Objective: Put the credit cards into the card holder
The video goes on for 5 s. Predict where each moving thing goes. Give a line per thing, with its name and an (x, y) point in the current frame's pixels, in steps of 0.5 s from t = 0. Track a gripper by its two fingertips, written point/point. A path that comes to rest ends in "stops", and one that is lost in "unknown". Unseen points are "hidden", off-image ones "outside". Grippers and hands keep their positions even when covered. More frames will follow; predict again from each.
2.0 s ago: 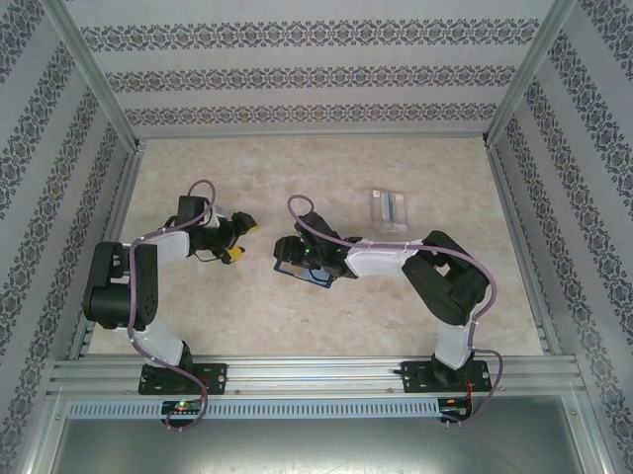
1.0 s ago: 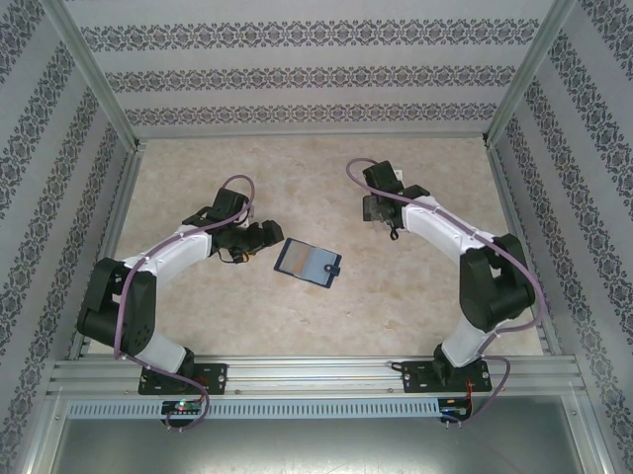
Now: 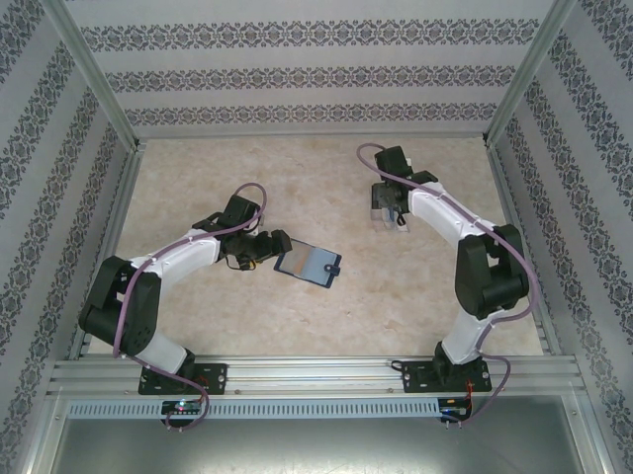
clear plastic card tray: (389, 210) (390, 211) (395, 211) (404, 211) (409, 212) (409, 212) (409, 212) (412, 212) (418, 212) stops
robot's right gripper: (384, 199)/(411, 199) (382, 207)/(408, 205) (393, 203)/(418, 202) (404, 201)/(412, 201) (408, 201)/(408, 201) (405, 195)/(405, 195) (403, 200)/(403, 200) (398, 205)/(398, 205) (399, 207)/(399, 207) (398, 207)/(403, 206) (395, 204)/(407, 204)

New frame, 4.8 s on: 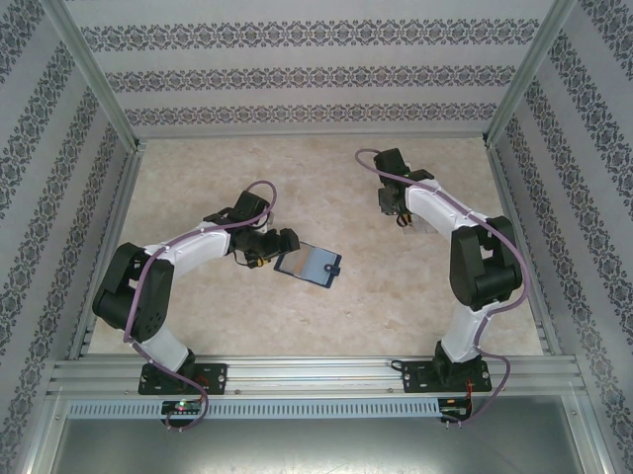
dark blue card holder: (308, 263) (308, 263) (308, 263) (308, 263) (308, 263) (308, 263) (308, 263) (308, 263) (318, 265) (339, 269) (342, 270)
orange credit card: hidden hidden hidden hidden hidden hidden hidden (377, 230) (347, 251) (347, 258) (350, 264)
robot's left gripper: (271, 260)/(296, 250) (271, 260)/(296, 250) (271, 261)/(296, 251) (271, 261)/(296, 251) (271, 261)/(296, 251) (271, 260)/(297, 250) (272, 262)/(297, 252) (272, 259)/(298, 251) (283, 259)/(305, 248) (312, 278)/(332, 268) (307, 273)/(329, 264)
robot's right gripper: (396, 205)/(407, 204) (394, 205)/(405, 205) (397, 208)/(403, 207) (401, 206)/(402, 206) (405, 202)/(405, 202) (404, 199)/(404, 199) (401, 205)/(401, 205) (365, 232)/(365, 232) (348, 248)/(348, 248) (344, 250)/(344, 250) (351, 261)/(351, 261)

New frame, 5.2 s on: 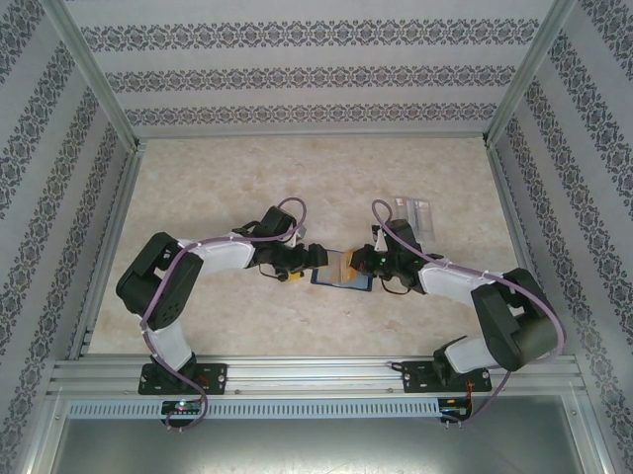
dark blue card holder: (342, 270) (341, 269) (345, 270) (341, 267) (335, 263) (331, 260) (331, 263) stops
orange credit card: (350, 266) (347, 266) (352, 268) (347, 266) (340, 262) (337, 259) (338, 262) (337, 261) (336, 260) (333, 261) (330, 261)
robot's left gripper: (304, 274)/(327, 266) (304, 274)/(323, 267) (303, 274)/(321, 268) (303, 274)/(318, 269) (302, 274)/(313, 271) (300, 273)/(310, 270) (300, 273)/(309, 270) (300, 273)/(307, 271) (299, 273)/(304, 271) (293, 272)/(302, 269) (291, 271)/(298, 269)
robot's right gripper: (351, 261)/(351, 261) (349, 261)/(349, 261) (355, 263)/(355, 263) (350, 262)/(350, 262) (341, 259)/(341, 259) (335, 255)/(335, 255) (338, 260)/(338, 260) (340, 261)/(340, 261) (336, 258)/(336, 258) (328, 257)/(328, 257) (324, 257)/(325, 258)

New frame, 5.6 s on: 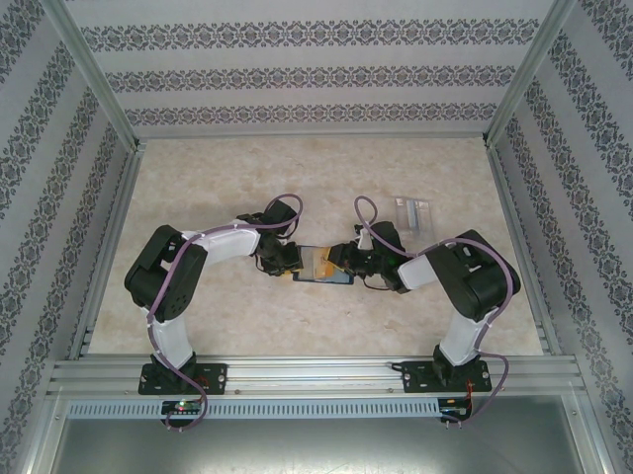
orange credit card: (326, 263) (327, 264) (322, 263) (313, 262) stops
robot's left gripper: (291, 271)/(297, 269) (291, 272)/(297, 270) (291, 272)/(297, 270) (291, 272)/(296, 270) (291, 272)/(296, 270) (291, 272)/(296, 270) (288, 271)/(296, 269) (276, 269)/(285, 267) (273, 275)/(283, 272) stops
robot's right gripper: (326, 256)/(329, 259) (328, 263)/(328, 263) (324, 262)/(324, 262) (315, 260)/(315, 260) (319, 262)/(322, 264) (321, 265)/(321, 265) (321, 263)/(322, 264) (334, 267)/(345, 270) (340, 273)/(349, 276) (337, 271)/(346, 273) (336, 274)/(344, 275)

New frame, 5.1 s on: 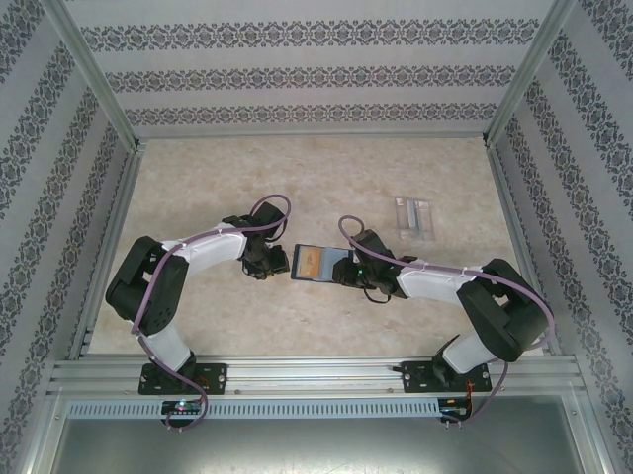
robot's right gripper: (336, 273)/(343, 275) (335, 272)/(341, 273) (331, 270)/(340, 271) (330, 269)/(339, 270) (327, 267)/(336, 269) (322, 262)/(334, 265) (321, 261)/(338, 263) (331, 265)/(349, 266) (327, 264)/(344, 266) stops

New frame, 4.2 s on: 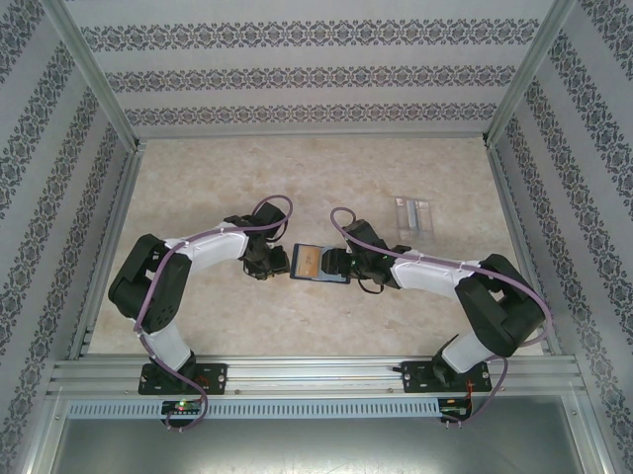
robot's left gripper: (273, 275)/(284, 272) (273, 275)/(284, 272) (274, 275)/(285, 272) (274, 275)/(285, 273) (274, 275)/(285, 273) (276, 276)/(286, 272) (266, 263)/(276, 258) (260, 258)/(270, 252) (259, 261)/(280, 253) stops
robot's right gripper: (326, 263)/(343, 266) (326, 264)/(343, 267) (327, 265)/(343, 268) (325, 266)/(340, 269) (321, 265)/(336, 268) (314, 261)/(328, 265) (301, 256)/(315, 260) (294, 254)/(308, 257) (375, 207)/(401, 210) (401, 220)/(430, 220) (411, 217)/(439, 218)

